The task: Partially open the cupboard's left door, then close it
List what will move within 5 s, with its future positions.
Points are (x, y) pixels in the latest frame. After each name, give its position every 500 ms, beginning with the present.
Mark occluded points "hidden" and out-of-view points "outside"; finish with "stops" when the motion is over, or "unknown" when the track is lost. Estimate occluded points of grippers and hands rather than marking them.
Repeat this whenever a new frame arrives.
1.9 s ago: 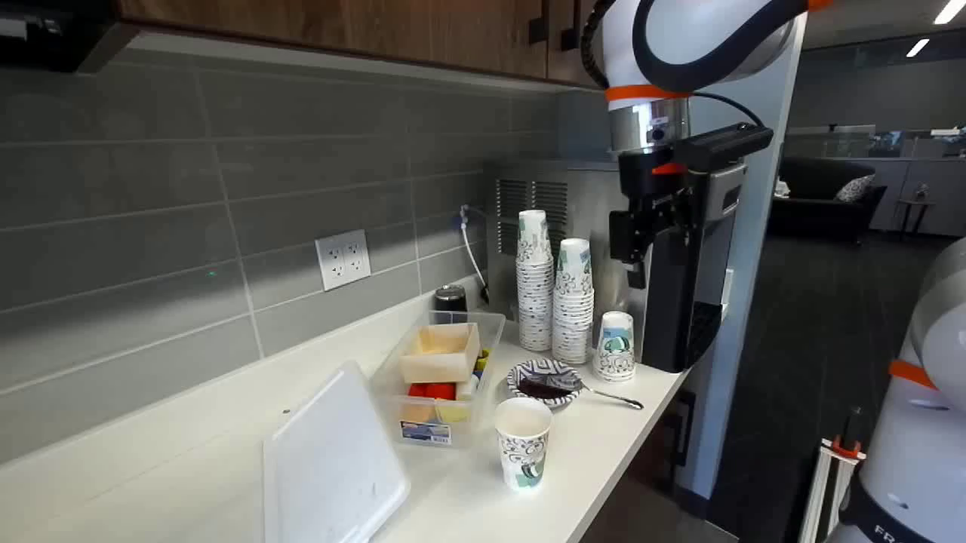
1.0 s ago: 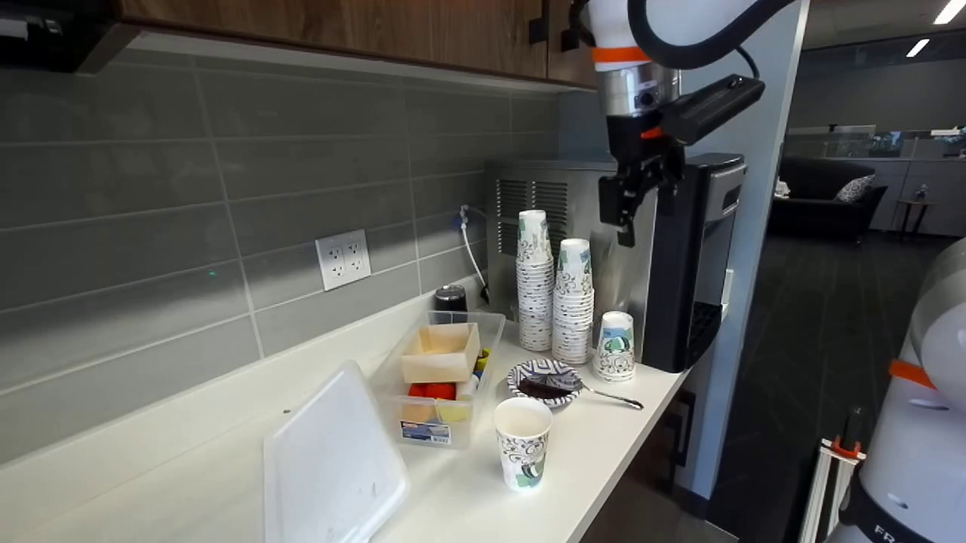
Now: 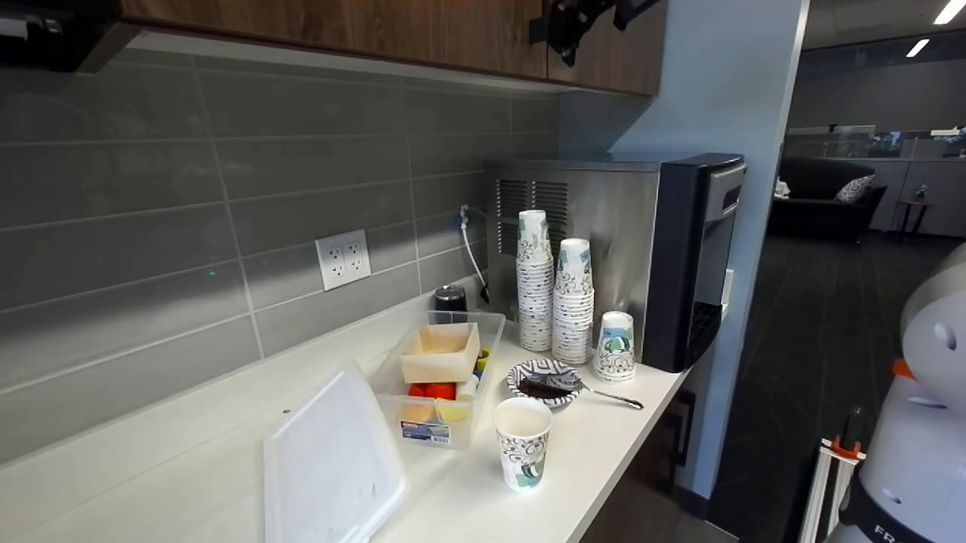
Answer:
dark wooden cupboard door: (371, 27) (371, 27) (371, 27) (371, 27) (371, 27) (371, 27) (373, 27) (383, 27) (405, 24) (432, 22) (456, 19)

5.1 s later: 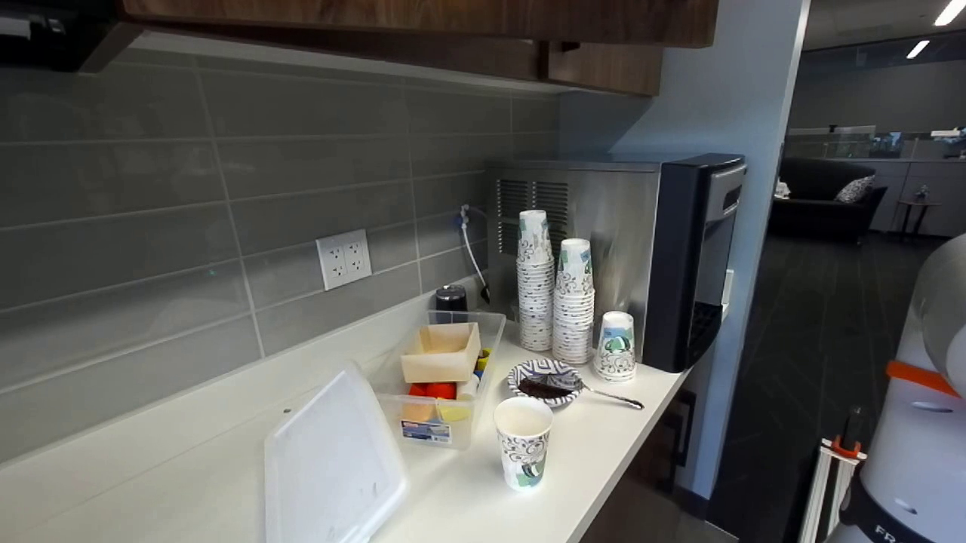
dark wooden cupboard door: (459, 18) (466, 15) (468, 14) (469, 12) (469, 12) (467, 14) (454, 19) (429, 22) (400, 25) (378, 27) (373, 27)

